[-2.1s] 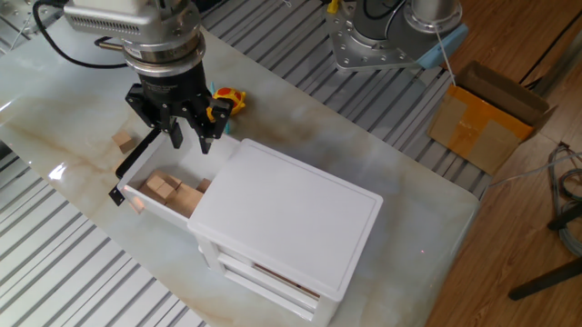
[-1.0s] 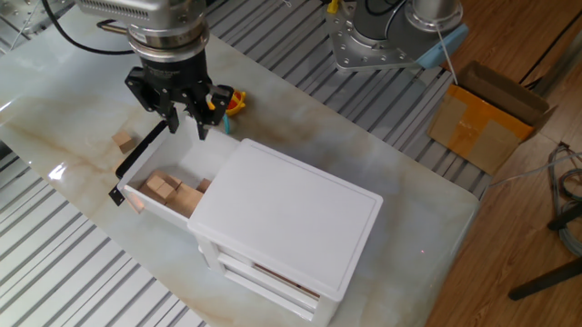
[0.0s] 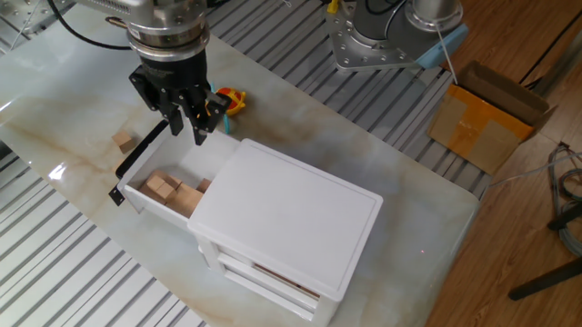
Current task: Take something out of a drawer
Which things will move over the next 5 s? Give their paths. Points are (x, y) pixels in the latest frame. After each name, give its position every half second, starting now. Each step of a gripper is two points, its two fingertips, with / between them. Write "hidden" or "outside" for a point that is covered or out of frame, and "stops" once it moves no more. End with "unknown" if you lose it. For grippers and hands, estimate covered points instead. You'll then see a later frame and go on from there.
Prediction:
gripper: (202, 139)/(179, 129) (194, 146)/(172, 136) (191, 154)/(168, 144) (191, 158)/(168, 148) (188, 161)/(165, 151) (179, 162)/(157, 152) (168, 167)/(144, 156) (167, 181)/(141, 169) (174, 192)/(145, 176) (176, 196)/(146, 180) (179, 196)/(149, 182)

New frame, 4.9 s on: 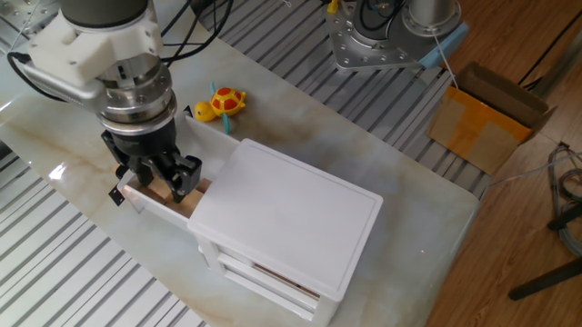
small wooden cube: (156, 183) (156, 184) (160, 186) (166, 188) stops
small wooden cube: (166, 192) (166, 192) (169, 193) (176, 196) stops
gripper: (179, 197)/(149, 182) (181, 196)/(151, 182) (180, 196)/(155, 185) (186, 196)/(161, 184) (186, 196)/(163, 186) (169, 190)/(168, 189) (180, 188)/(152, 176) (178, 183)/(135, 167) (177, 192)/(133, 176) (184, 197)/(141, 181) (184, 197)/(142, 183)

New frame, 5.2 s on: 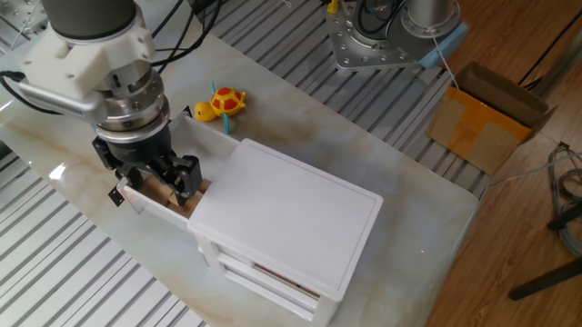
small wooden cube: (167, 189) (165, 190) (164, 189) (167, 185) (168, 183) (167, 183) (167, 183) (167, 182) (165, 182) (164, 182) (168, 171)
gripper: (182, 199)/(140, 185) (181, 203)/(141, 188) (166, 200)/(164, 199) (165, 193)/(164, 192) (176, 182)/(157, 175) (185, 181)/(144, 168) (187, 183)/(147, 171) (189, 183)/(154, 172) (185, 182)/(156, 173) (168, 177)/(167, 177) (174, 164)/(173, 164)

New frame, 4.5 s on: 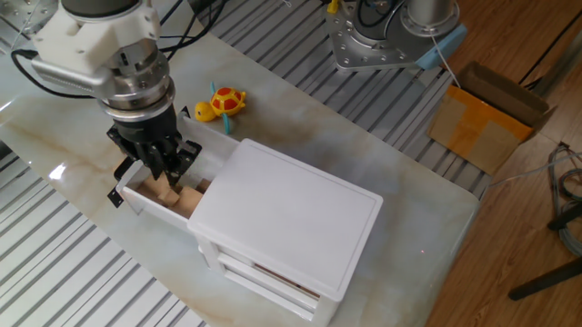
small wooden cube: (164, 182) (168, 171) (171, 163) (149, 147) (128, 132) (108, 124) (90, 129) (89, 137) (89, 151) (92, 156) (97, 159)
gripper: (168, 178)/(167, 178) (172, 168)/(171, 168) (175, 159)/(174, 159) (159, 136)/(158, 135) (136, 117)/(136, 116) (111, 121)/(110, 121) (94, 127)/(93, 127) (94, 132)/(93, 132) (93, 151)/(92, 150) (94, 154)/(94, 154) (100, 155)/(99, 155)

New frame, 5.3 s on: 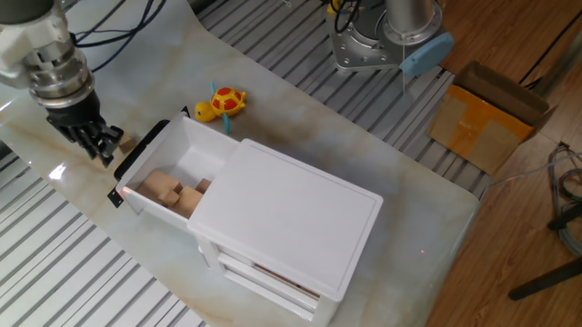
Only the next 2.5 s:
small wooden cube: (101, 161) (107, 162) (112, 163) (115, 164) stops
gripper: (104, 160)/(103, 160) (112, 162)/(111, 162) (122, 166)/(112, 162) (130, 167)/(107, 160) (127, 149)/(107, 144) (107, 126)/(107, 126)

